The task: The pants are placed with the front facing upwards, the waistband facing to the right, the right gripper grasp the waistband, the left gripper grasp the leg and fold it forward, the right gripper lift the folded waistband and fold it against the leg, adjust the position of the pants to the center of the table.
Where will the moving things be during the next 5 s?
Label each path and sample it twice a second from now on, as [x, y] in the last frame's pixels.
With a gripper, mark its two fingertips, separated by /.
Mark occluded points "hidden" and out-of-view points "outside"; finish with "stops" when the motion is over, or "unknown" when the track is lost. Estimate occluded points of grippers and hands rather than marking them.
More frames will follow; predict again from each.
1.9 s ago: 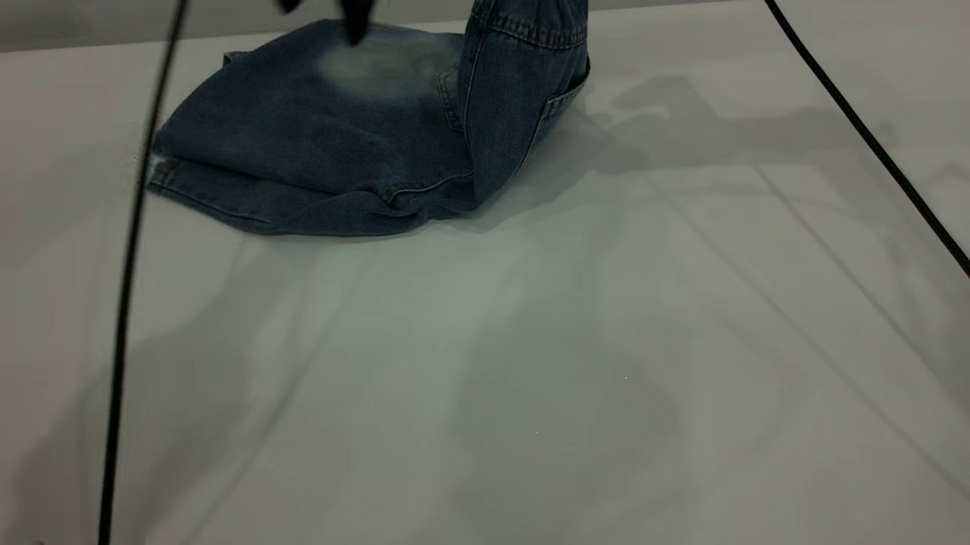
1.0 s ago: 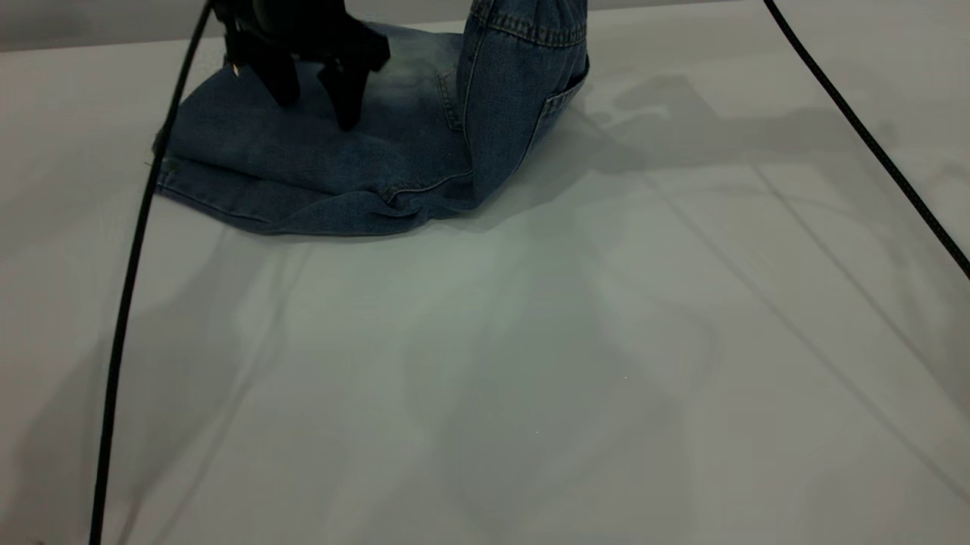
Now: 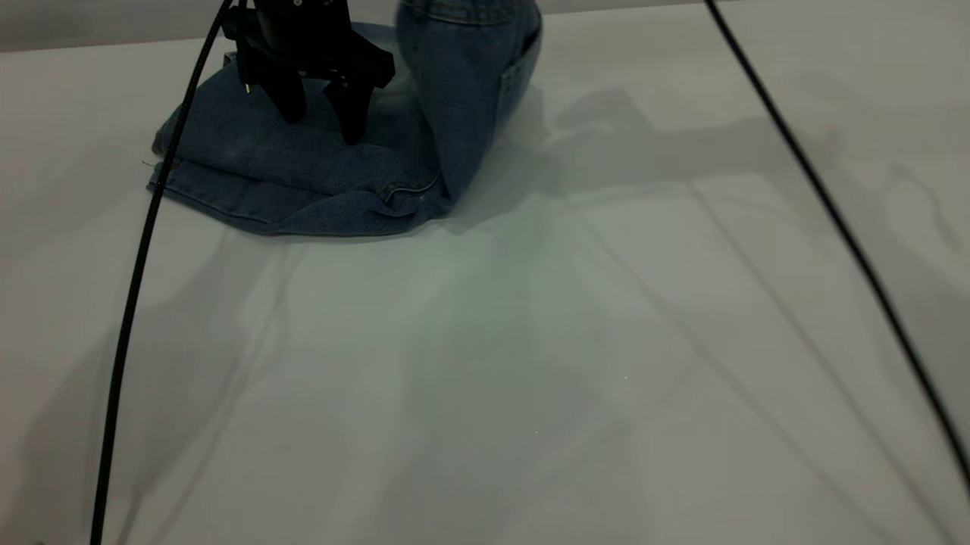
blue denim pants: [365, 118] [355, 119] [345, 119] [342, 120] [340, 121] [338, 121] [335, 127] stops
robot's left gripper: [298, 112]/[344, 129] [298, 113]/[345, 129] [267, 49]/[316, 68] outside outside outside outside outside outside outside outside
robot's right gripper: outside outside outside outside outside outside [327, 22]/[339, 28] outside/[334, 22] outside outside outside

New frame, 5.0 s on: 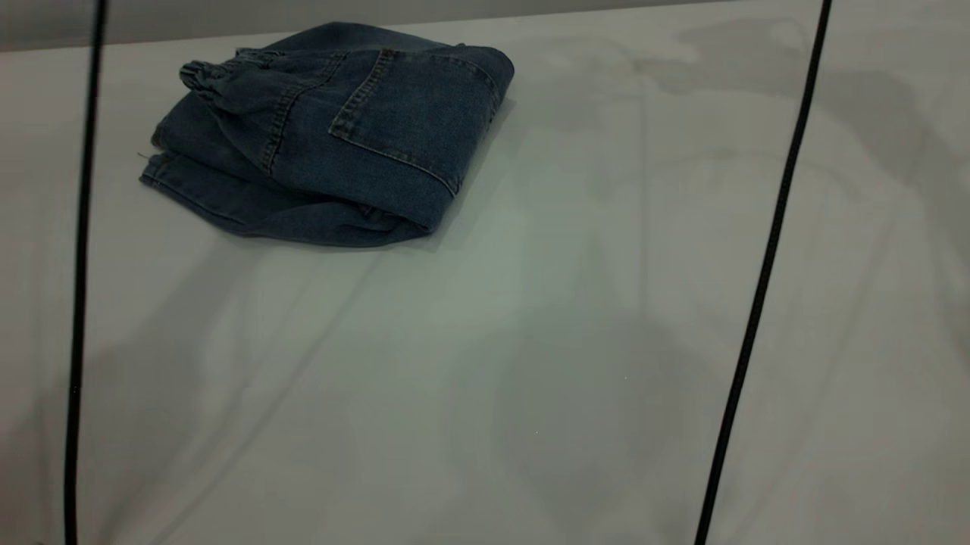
blue denim pants: [332, 133] [332, 136] [333, 139] [333, 142] [386, 163] [441, 184] [491, 203] [505, 206] stops
robot's left gripper: outside [297, 47]/[348, 58] [280, 137]/[327, 153] [310, 167]/[357, 180] [406, 189]/[453, 209] [433, 201]/[487, 215] [511, 217]/[572, 210] [520, 219]/[583, 206] [475, 138]/[535, 134] outside outside

